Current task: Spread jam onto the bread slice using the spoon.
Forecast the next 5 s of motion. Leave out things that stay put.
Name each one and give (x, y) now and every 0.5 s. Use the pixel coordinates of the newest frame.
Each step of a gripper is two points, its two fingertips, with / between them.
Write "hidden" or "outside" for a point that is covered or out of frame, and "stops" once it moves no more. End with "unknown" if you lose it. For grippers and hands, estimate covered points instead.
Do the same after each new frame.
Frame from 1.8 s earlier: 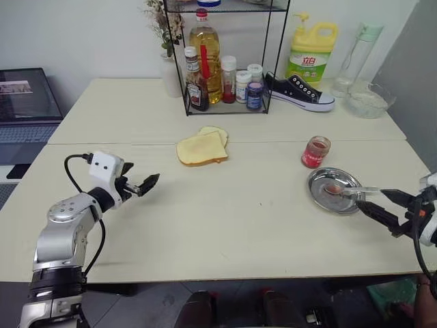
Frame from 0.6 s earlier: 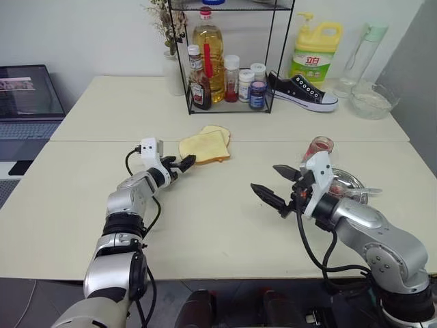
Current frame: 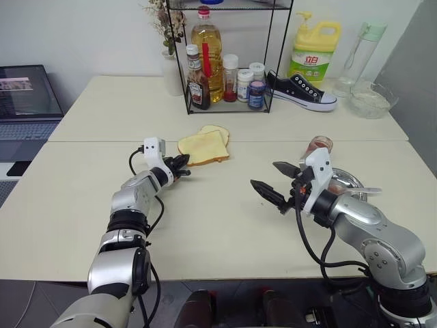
bread slice: (203, 148) (233, 146) (251, 200) (246, 201) (241, 201) stops
metal spoon: (349, 189) (349, 189) (349, 189) (349, 189) (349, 189) (349, 189) (349, 189) (349, 189) (347, 174) (344, 149) (341, 125)
left gripper: (183, 155)/(190, 155) (218, 147)/(222, 148) (234, 191)/(236, 193) (227, 194)/(229, 196) (214, 177)/(224, 191) (244, 155)/(255, 184) (274, 151)/(281, 184) (278, 153)/(285, 186) (275, 146)/(284, 178) (269, 135)/(282, 164) (264, 124)/(279, 151)
right gripper: (272, 163)/(250, 180) (293, 175)/(271, 192) (309, 189)/(287, 206) (308, 186)/(287, 204) (344, 182)/(317, 194) (372, 185)/(357, 191) (367, 177)/(365, 185) (362, 171)/(361, 178) (359, 156)/(358, 161) (354, 131)/(353, 135) (350, 105)/(349, 109)

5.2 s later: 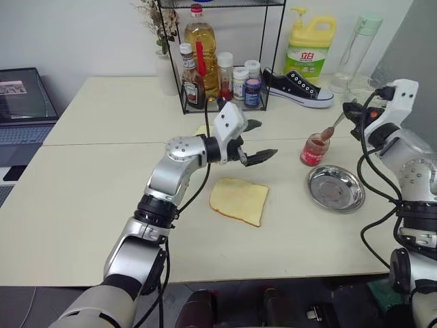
metal spoon: (337, 122) (327, 130) (321, 134) (329, 129) (338, 125) (338, 115) (299, 125) (243, 175) (231, 187) (245, 181) (243, 180)
left gripper: (262, 124)/(278, 150) (263, 122)/(279, 149) (264, 121)/(281, 149) (264, 122)/(281, 149) (264, 122)/(281, 149) (256, 125)/(272, 152) (224, 150)/(240, 175) (198, 191)/(215, 215) (193, 195)/(211, 218) (199, 190)/(216, 214) (200, 189)/(217, 214)
right gripper: (344, 102)/(343, 107) (330, 110)/(329, 114) (322, 116)/(321, 119) (338, 113)/(336, 117) (353, 110)/(352, 115) (360, 101)/(359, 106) (319, 105)/(317, 110) (248, 154)/(246, 157) (231, 166)/(229, 169) (243, 161)/(242, 163) (244, 159)/(243, 162)

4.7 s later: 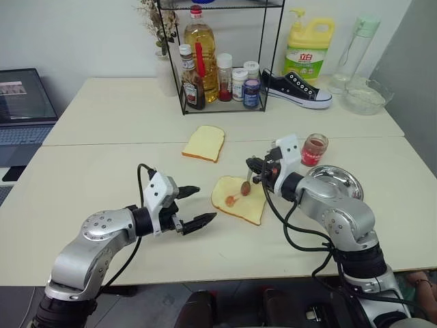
metal spoon: (249, 178) (239, 181) (240, 184) (250, 182) (250, 177) (237, 179) (246, 180) (253, 175) (246, 179) (254, 187) (277, 177)
left gripper: (201, 189)/(217, 213) (200, 190)/(216, 215) (200, 189)/(216, 214) (201, 187)/(217, 212) (202, 186)/(218, 211) (202, 187)/(218, 212) (203, 187)/(219, 212) (204, 186)/(220, 212) (205, 186)/(221, 212) (206, 186)/(222, 212) (215, 181)/(228, 208)
right gripper: (247, 159)/(246, 161) (242, 160)/(241, 162) (245, 162)/(243, 165) (255, 161)/(254, 164) (255, 156)/(254, 159) (242, 159)/(241, 161) (250, 160)/(249, 163) (258, 155)/(257, 158) (252, 159)/(251, 161) (259, 167)/(258, 169) (286, 157)/(284, 159)

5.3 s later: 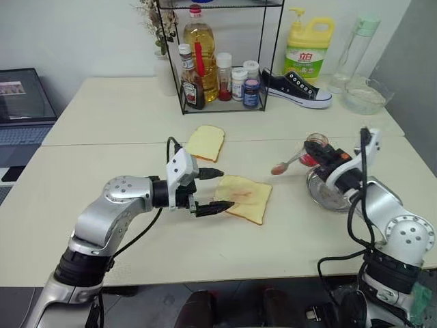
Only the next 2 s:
metal spoon: (291, 161) (371, 178) (356, 184) (337, 189) (337, 189)
left gripper: (225, 174)/(235, 203) (283, 169)/(283, 203) (286, 173)/(285, 205) (272, 165)/(273, 196) (223, 148)/(228, 175)
right gripper: (306, 141)/(304, 144) (392, 162)/(390, 167) (380, 170)/(378, 175) (393, 178)/(385, 184) (396, 184)/(368, 189)

